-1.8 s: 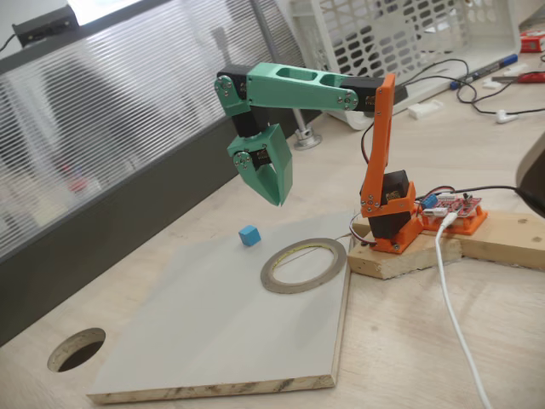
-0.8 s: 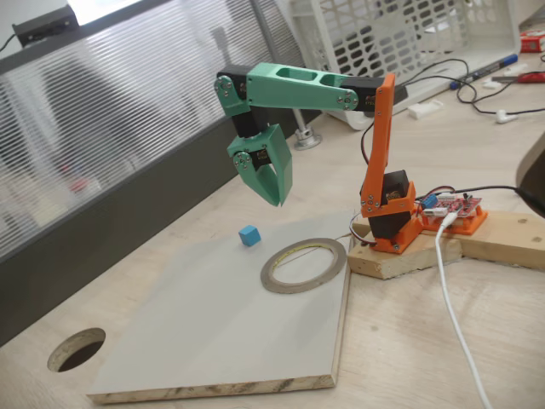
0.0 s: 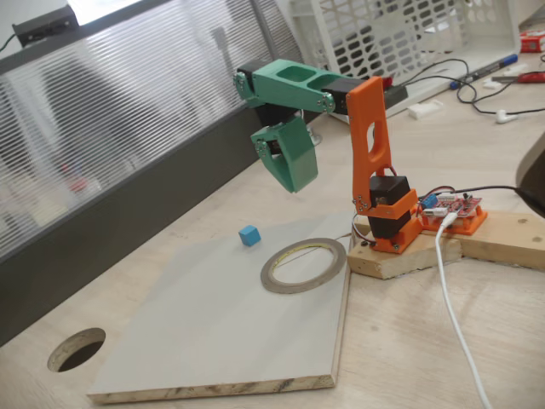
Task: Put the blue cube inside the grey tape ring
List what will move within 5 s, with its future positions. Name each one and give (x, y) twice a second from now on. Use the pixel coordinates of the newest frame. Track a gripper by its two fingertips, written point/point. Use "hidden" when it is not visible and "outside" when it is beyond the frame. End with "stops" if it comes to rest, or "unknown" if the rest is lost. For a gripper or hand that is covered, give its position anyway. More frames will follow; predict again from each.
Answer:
gripper: (313, 195)/(317, 192) (289, 203)/(291, 200) (262, 215)/(265, 213) (253, 232)/(255, 230) (263, 232)/(278, 217) (258, 224)/(294, 190) (257, 223)/(295, 188) (272, 237)/(310, 201) (273, 237)/(310, 200) (277, 244)/(298, 223) (261, 249)/(267, 243)

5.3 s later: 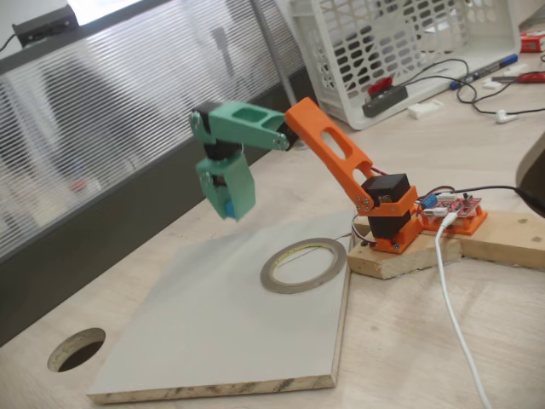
blue cube: (235, 208) (232, 191) (257, 216) (276, 228) (295, 239) (307, 248) (307, 248) (301, 247) (291, 269) stops
gripper: (244, 223)/(250, 219) (240, 207)/(246, 203) (267, 239)/(270, 234) (305, 264)/(307, 258) (305, 265)/(308, 259) (312, 269)/(314, 262) (312, 269)/(314, 262) (312, 269)/(315, 260) (318, 254)/(335, 212) (320, 253)/(336, 210) (322, 252)/(338, 208)

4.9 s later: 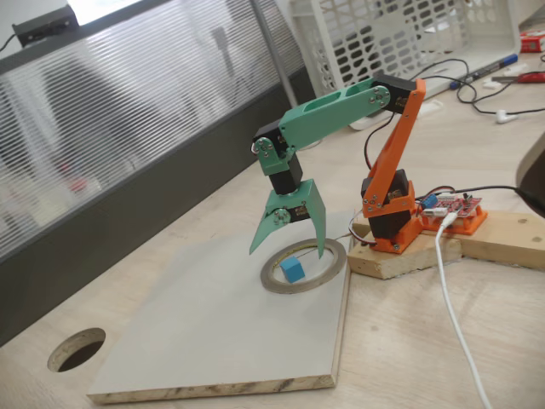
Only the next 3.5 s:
gripper: (320, 253)/(336, 210) (308, 215)/(327, 175) (316, 213)/(331, 177) (322, 221)/(323, 220) (322, 221)/(323, 220) (322, 220)/(323, 219) (308, 223)/(308, 223) (308, 224)/(308, 223)

